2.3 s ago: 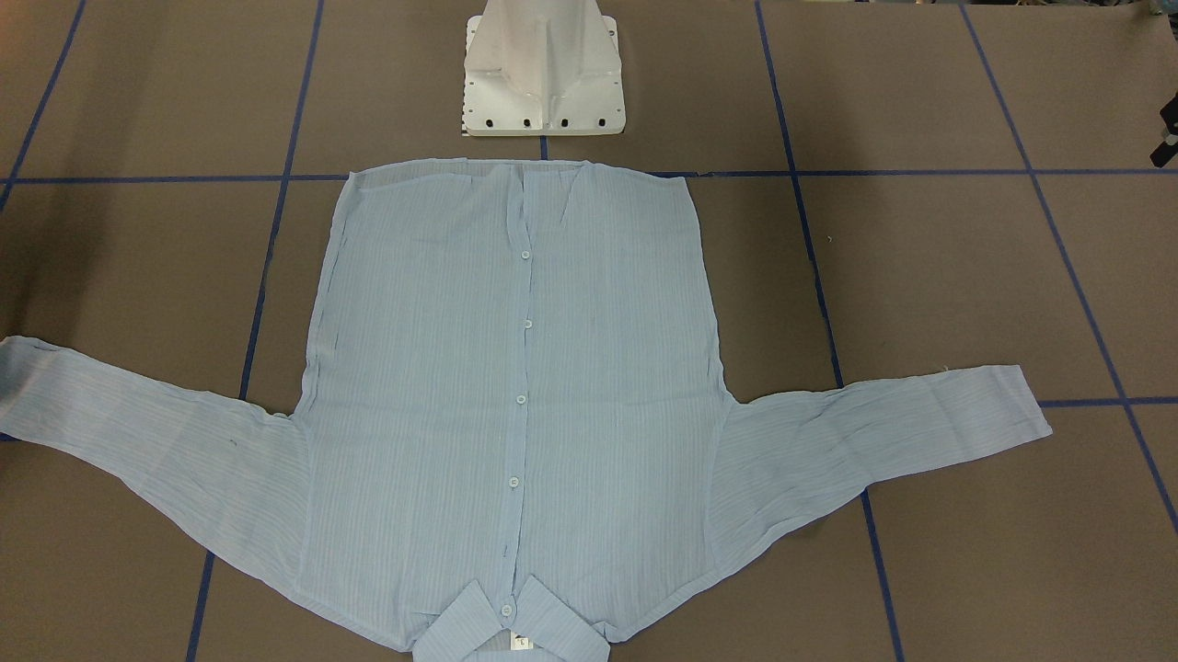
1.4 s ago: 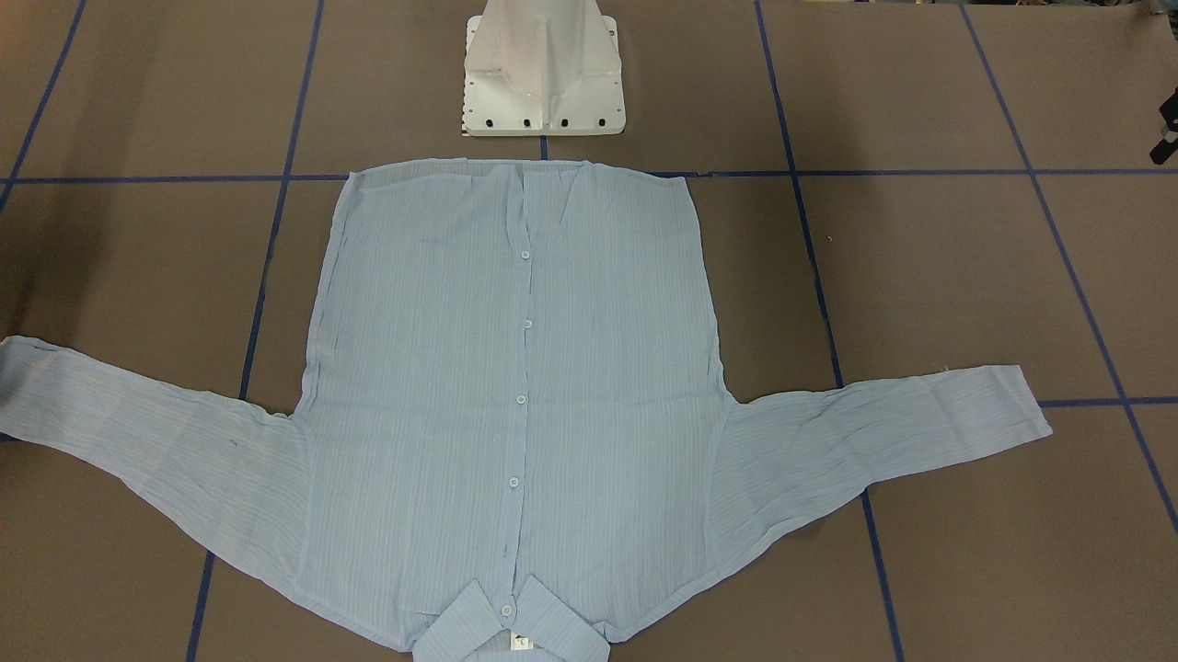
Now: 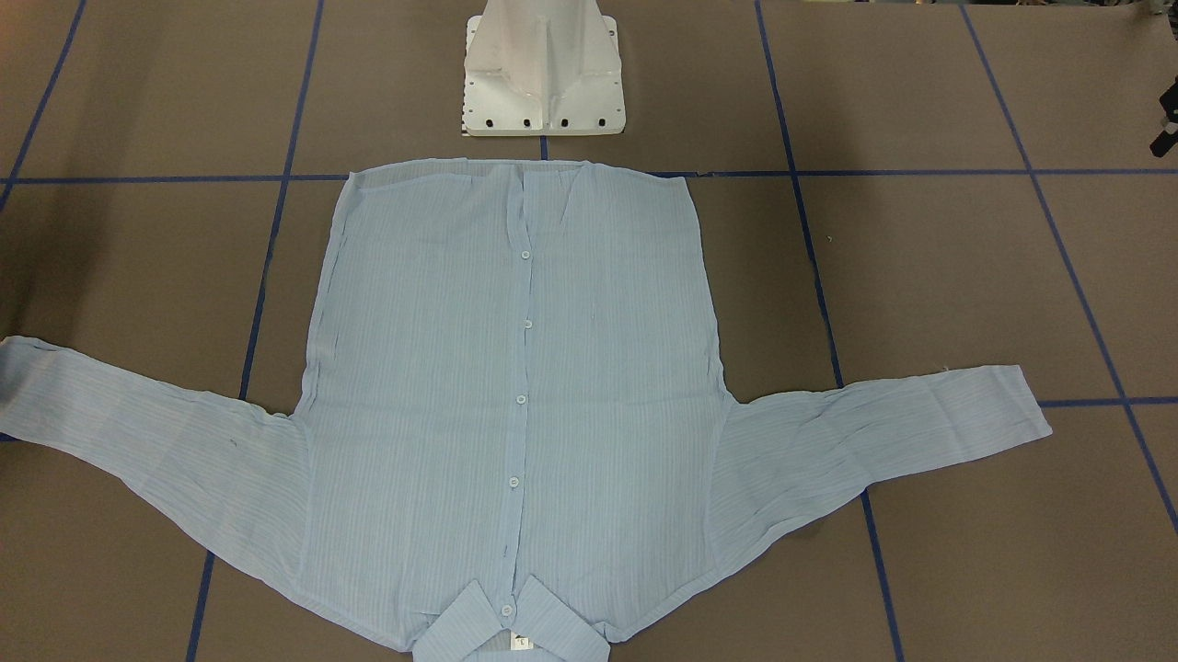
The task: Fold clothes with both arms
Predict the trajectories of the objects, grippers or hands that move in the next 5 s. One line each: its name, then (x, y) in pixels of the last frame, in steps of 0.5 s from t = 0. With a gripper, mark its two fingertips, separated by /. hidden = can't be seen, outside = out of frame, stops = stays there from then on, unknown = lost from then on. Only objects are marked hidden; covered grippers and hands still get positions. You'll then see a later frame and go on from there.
light blue button-up shirt: (515, 416) (515, 416) (515, 416) (515, 416) (524, 416) (534, 416) (543, 416) (553, 414) stops
robot's left gripper: outside/(1156, 156) outside/(1156, 154) outside/(1155, 152) outside/(1155, 151) outside/(1155, 154) outside/(1155, 154) outside/(1155, 155) outside/(1156, 154) outside/(1157, 174) outside/(1117, 281) (1095, 366)/(1036, 362)
robot's right gripper: outside outside outside outside outside (115, 408)/(115, 408) (353, 431)/(352, 430) (557, 448)/(556, 447) (598, 440)/(598, 440) (645, 429)/(615, 411) (675, 426)/(619, 394)

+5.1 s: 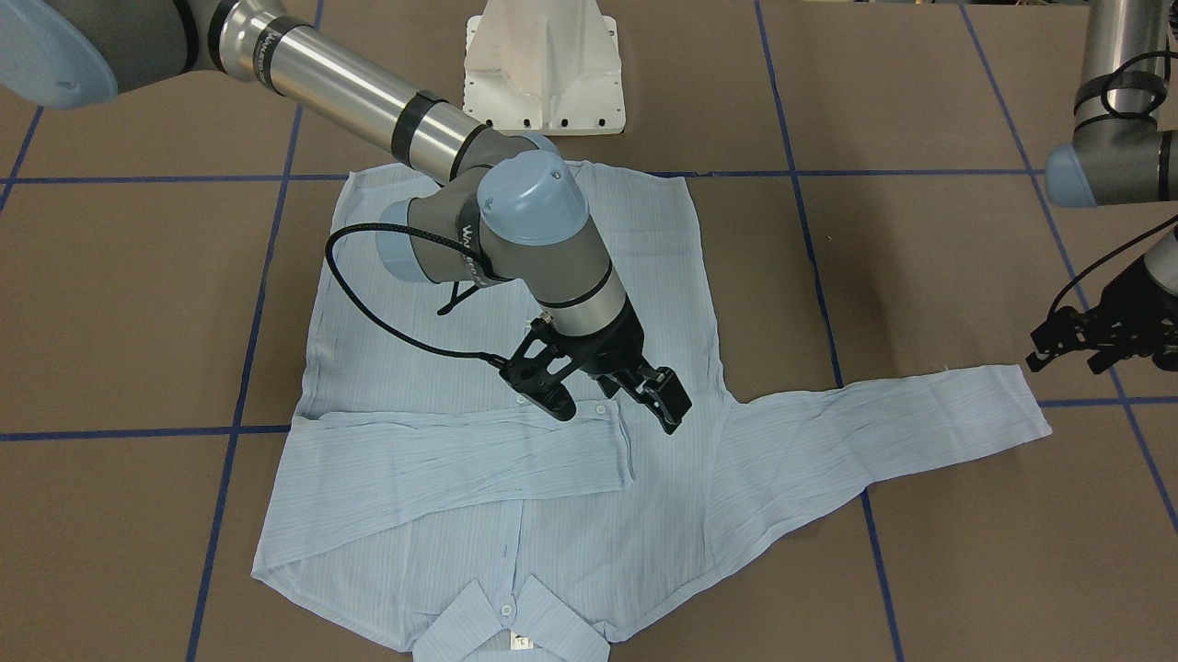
light blue button-up shirt: (556, 414) (556, 414) (556, 414) (556, 414) (556, 414) (556, 414) (555, 414) (546, 413) (534, 412) (521, 410) (508, 408)
robot's left gripper: (1090, 369)/(1032, 366) (1047, 376)/(999, 376) (1042, 372)/(1003, 374) (1037, 372)/(1003, 373) (1027, 371)/(998, 372) (1020, 371)/(999, 371) (1003, 370)/(1003, 370) (954, 362)/(954, 362) (789, 360)/(789, 360) (567, 332)/(567, 332) (462, 334)/(462, 334)
robot's right gripper: (673, 427)/(617, 395) (653, 427)/(599, 395) (650, 427)/(596, 395) (644, 425)/(590, 394) (613, 427)/(561, 396) (610, 427)/(559, 396) (598, 429)/(548, 397) (494, 434)/(445, 404) (302, 460)/(252, 436) (206, 462)/(154, 440) (196, 464)/(145, 442)

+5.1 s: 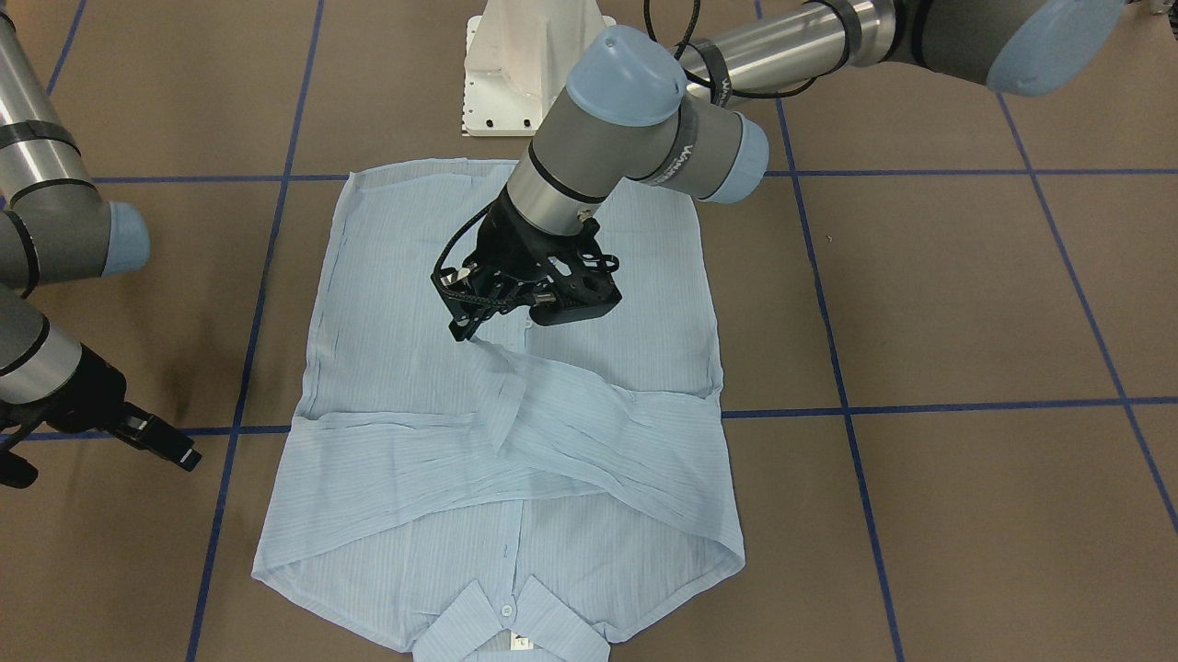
robot's left gripper: (457, 336)/(457, 336) (414, 345)/(413, 345) (390, 334)/(374, 336) (411, 293)/(357, 294) (553, 237)/(505, 227) (596, 236)/(550, 227) (601, 239)/(556, 232) (608, 243)/(562, 236) stops
robot's right gripper: (196, 464)/(144, 442) (185, 460)/(134, 437) (175, 438)/(125, 416) (241, 361)/(193, 343) (319, 248)/(279, 228) (370, 197)/(329, 175) (377, 187)/(349, 170) (365, 194)/(342, 179) (361, 188)/(353, 183) stops

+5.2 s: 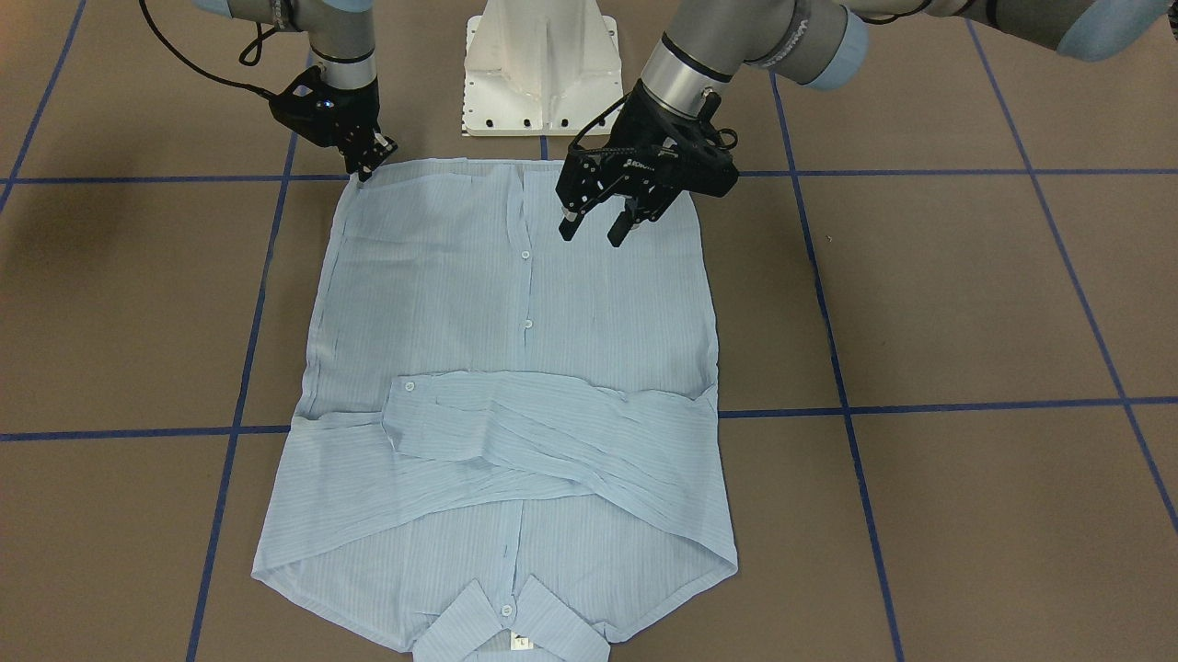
light blue button-up shirt: (506, 408) (506, 408) (506, 408) (506, 408) (506, 408) (506, 407) (506, 407) (506, 406) (506, 404) (508, 371) (510, 349)
robot's left gripper: (610, 244)/(565, 238) (610, 244)/(566, 238) (632, 250)/(591, 248) (678, 235)/(640, 238) (695, 196)/(663, 204) (689, 175)/(661, 184) (687, 179)/(665, 186) (687, 183)/(668, 189) (678, 177)/(678, 177) (670, 115)/(670, 115) (683, 67)/(683, 67)
robot's right gripper: (366, 182)/(354, 174) (358, 178)/(358, 178) (355, 177)/(355, 177) (348, 165)/(348, 165) (353, 152)/(353, 152) (357, 150)/(357, 150) (355, 150)/(355, 150) (353, 151)/(353, 151) (355, 149)/(355, 149) (346, 117)/(346, 117) (334, 76)/(334, 76)

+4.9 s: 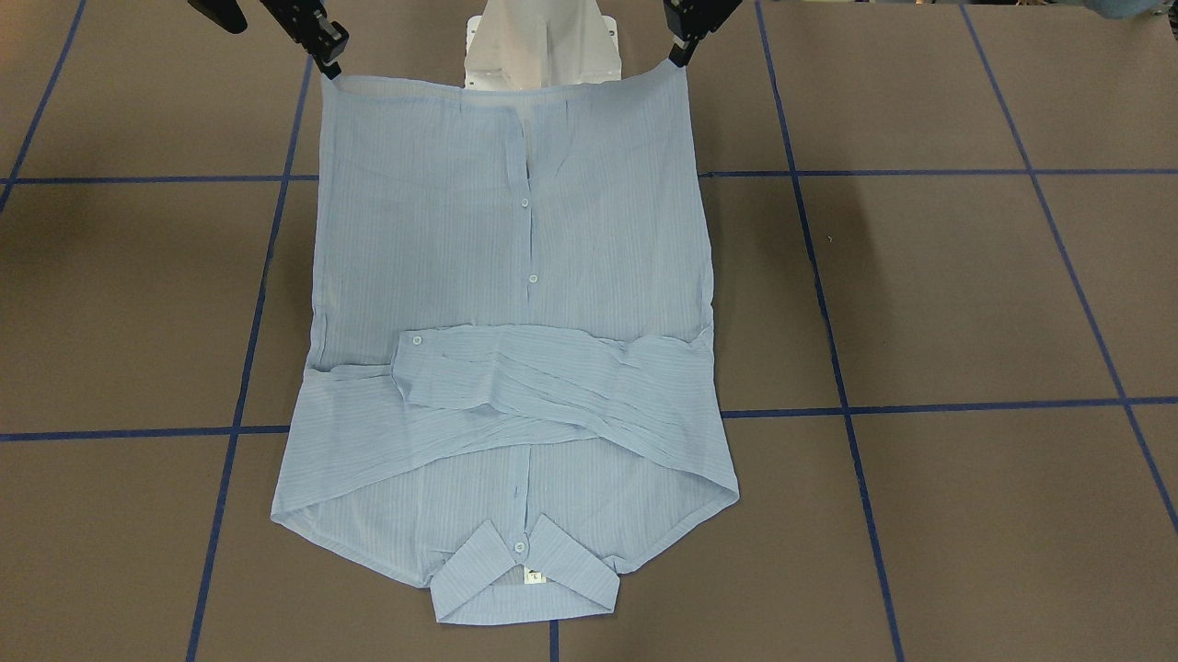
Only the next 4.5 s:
light blue button-up shirt: (510, 344) (510, 376) (510, 408) (510, 435) (510, 443) stops
robot's left gripper: (678, 67)/(678, 67) (697, 135)/(697, 135) (713, 244)/(713, 244) (722, 354)/(722, 354) (723, 451)/(723, 451) (735, 492)/(735, 492) (732, 500)/(732, 500) (737, 500)/(732, 502) (750, 492)/(735, 500) (760, 479)/(745, 487)
robot's right gripper: (334, 79)/(334, 79) (321, 115)/(321, 115) (295, 226)/(295, 226) (289, 348)/(289, 348) (286, 458)/(286, 458) (281, 500)/(281, 500) (274, 509)/(274, 509) (277, 510)/(276, 508) (275, 498)/(255, 460) (284, 402)/(260, 356)

